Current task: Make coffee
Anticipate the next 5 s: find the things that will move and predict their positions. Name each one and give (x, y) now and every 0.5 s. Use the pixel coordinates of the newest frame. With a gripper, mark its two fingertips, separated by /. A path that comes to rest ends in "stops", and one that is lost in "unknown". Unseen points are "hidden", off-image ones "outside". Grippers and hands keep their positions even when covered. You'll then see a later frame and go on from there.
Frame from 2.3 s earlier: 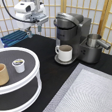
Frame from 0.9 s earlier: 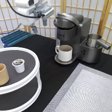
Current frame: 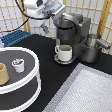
grey coffee machine lid with silver handle: (68, 21) (68, 19) (68, 17) (68, 15) (69, 13) (70, 12) stops
robot gripper: (48, 33)/(58, 24) (52, 30)/(63, 22) (55, 21)/(68, 12) (56, 14)/(69, 7) (57, 8)/(69, 4) (58, 3)/(69, 1) outside outside outside outside (42, 20)/(59, 18)

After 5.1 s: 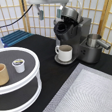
white coffee pod: (19, 66) (19, 66) (19, 66) (19, 66) (19, 66) (19, 66) (19, 66) (19, 66) (19, 66) (18, 66) (19, 64)
robot gripper: (42, 20)/(59, 18) (37, 28)/(55, 29) (33, 41)/(50, 44) (24, 47)/(40, 51) (13, 52)/(29, 57) (9, 55)/(25, 62) (11, 58)/(25, 65) (12, 62)/(25, 69) (11, 63)/(23, 71) (13, 64)/(22, 69) (14, 61)/(21, 67)

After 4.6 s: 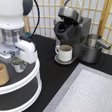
white coffee pod: (18, 65) (21, 61) (30, 47) (39, 38) (48, 29) (56, 22) (57, 24) (59, 26) (60, 27) (61, 28) (62, 27)
robot gripper: (14, 64)/(22, 69) (16, 59)/(23, 63) (25, 46)/(33, 49) (35, 37)/(42, 40) (45, 28)/(51, 31) (53, 21)/(59, 23) (55, 23)/(60, 25) (56, 25)/(62, 27) (58, 27)/(63, 28) (58, 28)/(64, 30) (59, 27)/(65, 29)

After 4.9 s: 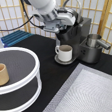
white coffee pod: (62, 28) (62, 27) (63, 26) (63, 26) (63, 26) (63, 26) (63, 26) (63, 26) (64, 26) (65, 26) (65, 26)
grey coffee machine lid with silver handle: (69, 12) (69, 12) (69, 13) (69, 13) (69, 13) (69, 13) (69, 13) (69, 13) (69, 14) (68, 16) (68, 17)
robot gripper: (59, 27)/(65, 29) (60, 27)/(65, 29) (59, 26)/(66, 28) (56, 25)/(67, 28) (51, 26)/(63, 30) (52, 14)/(64, 17) (57, 11)/(68, 14) (62, 7)/(73, 11) (62, 9)/(73, 11) (60, 13)/(73, 14) (59, 15)/(73, 16)

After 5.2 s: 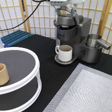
grey coffee machine lid with silver handle: (68, 17) (68, 17) (68, 17) (68, 17) (68, 20) stops
robot gripper: (59, 15)/(72, 16) (56, 7)/(71, 8) outside (59, 6)/(72, 7) (56, 14)/(69, 16) (55, 18)/(68, 21) (53, 15)/(65, 19) (52, 1)/(65, 3) (55, 4)/(68, 5) (56, 8)/(69, 11) (56, 15)/(68, 19)

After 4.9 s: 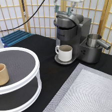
grey coffee machine lid with silver handle: (68, 20) (68, 22) (67, 23) stops
robot gripper: (57, 12)/(69, 15) (54, 27)/(65, 33) (52, 35)/(62, 41) (50, 31)/(62, 37) (48, 24)/(62, 27) (48, 14)/(65, 13) (51, 7)/(66, 2) (58, 12)/(69, 6) (61, 16)/(70, 10) (59, 19)/(68, 13) (56, 24)/(66, 17)

